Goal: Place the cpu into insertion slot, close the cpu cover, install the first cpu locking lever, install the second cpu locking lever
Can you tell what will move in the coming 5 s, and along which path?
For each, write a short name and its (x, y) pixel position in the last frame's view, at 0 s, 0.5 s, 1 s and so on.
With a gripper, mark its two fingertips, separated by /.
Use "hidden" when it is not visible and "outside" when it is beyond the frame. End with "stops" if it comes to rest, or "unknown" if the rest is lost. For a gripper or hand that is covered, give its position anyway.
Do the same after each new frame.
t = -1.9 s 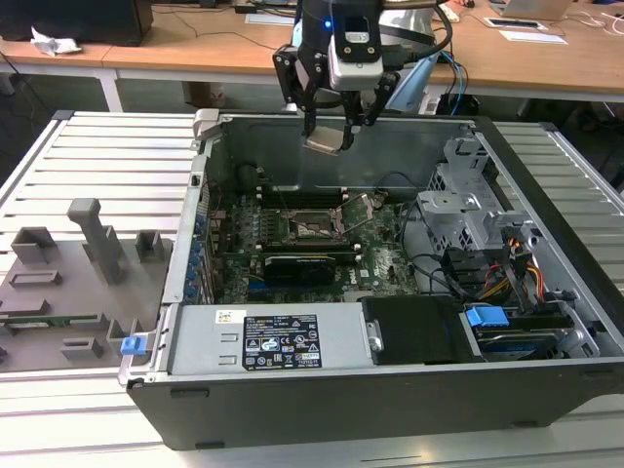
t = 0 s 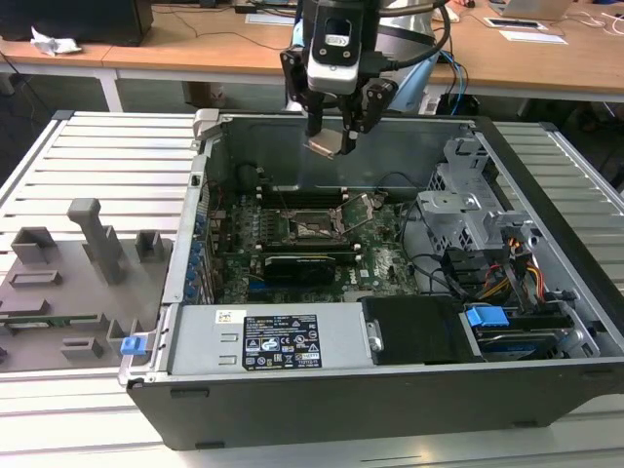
silver CPU chip: (327, 142) (327, 144) (328, 145) (328, 147) (328, 149) (327, 151) (327, 152) (326, 154) (326, 156) stops
gripper: (345, 154)/(317, 140) (345, 157)/(318, 141) (344, 159)/(319, 142) (343, 161)/(320, 144) (342, 164)/(321, 145) (341, 166)/(322, 147) (339, 169)/(323, 149) (338, 171)/(324, 150) (337, 173)/(326, 152) stops

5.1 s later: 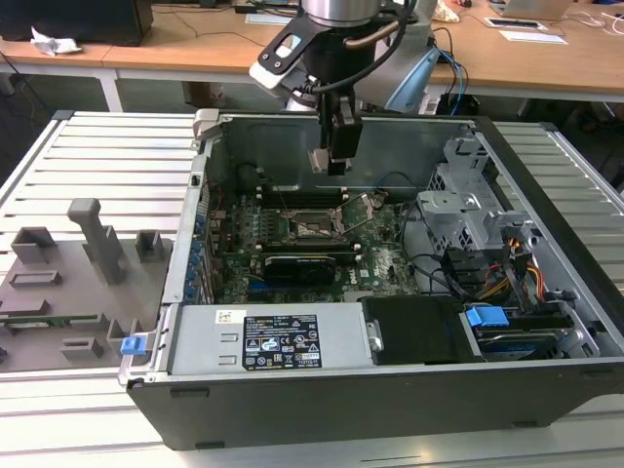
silver CPU chip: (326, 160) (325, 165) (324, 169) (323, 174) (323, 178) (323, 180) (323, 182) (322, 185) (322, 190) (321, 194) (320, 197)
gripper: (335, 177)/(329, 155) (333, 183)/(328, 161) (332, 187)/(327, 166) (331, 191)/(326, 170) (331, 194)/(326, 173) (330, 196)/(325, 175) (330, 197)/(325, 176) (329, 202)/(325, 180) (329, 206)/(324, 185) (328, 210)/(324, 189) (327, 214)/(323, 192)

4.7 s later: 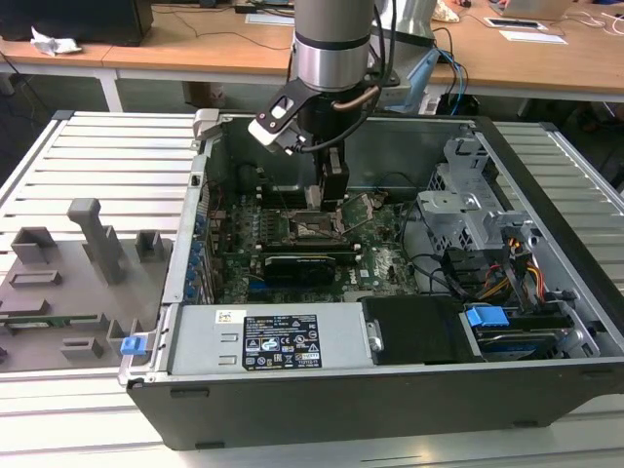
silver CPU chip: (321, 196) (320, 198) (318, 200) (317, 202) (316, 204) (315, 208) (314, 211) (314, 213) (313, 215) stops
gripper: (328, 212)/(324, 190) (327, 215)/(323, 193) (326, 215)/(322, 194) (324, 218)/(320, 197) (321, 220)/(317, 199) (319, 223)/(315, 202) (318, 226)/(315, 205) (318, 229)/(314, 208) (317, 231)/(314, 210) stops

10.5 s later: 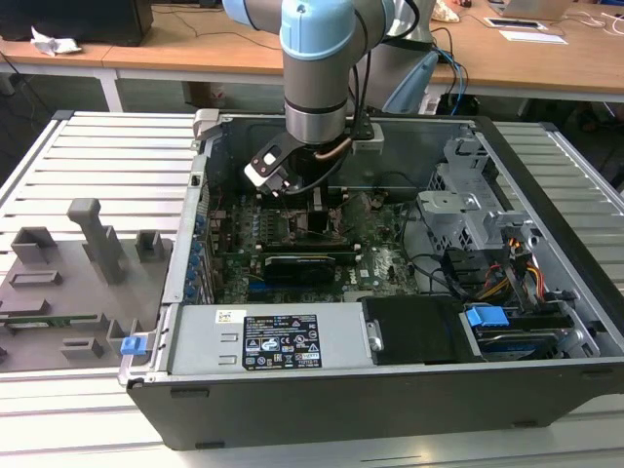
gripper: (315, 238)/(313, 218) (315, 240)/(313, 216) (315, 239)/(313, 216) (315, 237)/(314, 214) (315, 236)/(314, 213) (315, 231)/(314, 217) (315, 226)/(314, 220) (314, 222)/(314, 222) (314, 221)/(314, 220) (315, 219)/(315, 218) (315, 214)/(315, 213)

